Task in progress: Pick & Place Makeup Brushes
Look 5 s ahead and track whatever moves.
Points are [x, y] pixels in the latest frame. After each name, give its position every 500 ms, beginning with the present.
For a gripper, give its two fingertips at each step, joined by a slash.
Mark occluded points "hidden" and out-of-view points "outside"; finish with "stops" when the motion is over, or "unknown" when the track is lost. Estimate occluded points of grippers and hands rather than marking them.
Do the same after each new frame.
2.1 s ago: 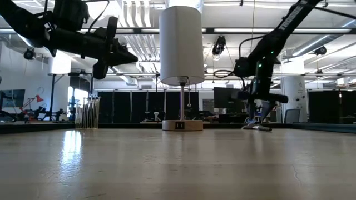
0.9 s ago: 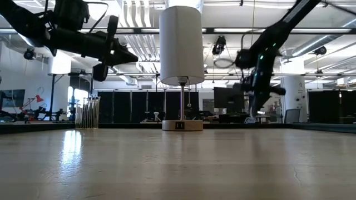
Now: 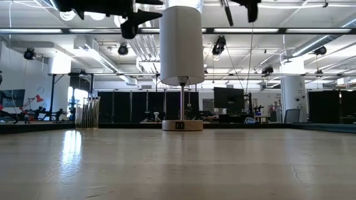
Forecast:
black makeup brush: [225, 4] hidden hidden hidden hidden [136, 44] [112, 67] [93, 85] [91, 98] [91, 104] [91, 104]
robot's left gripper: [160, 17]/[161, 7] outside outside outside outside [147, 19]/[149, 17] [112, 67]/[114, 67] [94, 81]/[96, 81] [91, 91]/[94, 92] [90, 94]/[98, 95] [92, 77]/[100, 77]

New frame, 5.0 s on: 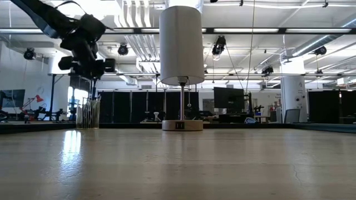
robot's left gripper: [92, 77]/[100, 77] [94, 87]/[94, 87] [94, 90]/[94, 90] [102, 81]/[105, 81] [97, 91]/[97, 91] [110, 70]/[110, 70] [143, 55]/[143, 55] [137, 68]/[137, 68] [129, 66]/[129, 66] [109, 55]/[109, 55] [98, 58]/[98, 58]
robot's right gripper: outside outside outside outside outside outside outside [240, 10]/[240, 10] [257, 30]/[257, 30] [269, 31]/[269, 31] [272, 43]/[272, 43]

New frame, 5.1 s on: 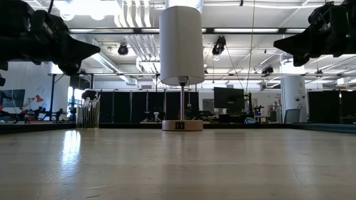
robot's left gripper: [99, 58]/[99, 58] [93, 71]/[93, 71] [89, 61]/[89, 61] stops
robot's right gripper: [274, 44]/[274, 44] [274, 53]/[274, 53] [273, 56]/[273, 56] [271, 66]/[271, 66] [270, 77]/[270, 77] stops

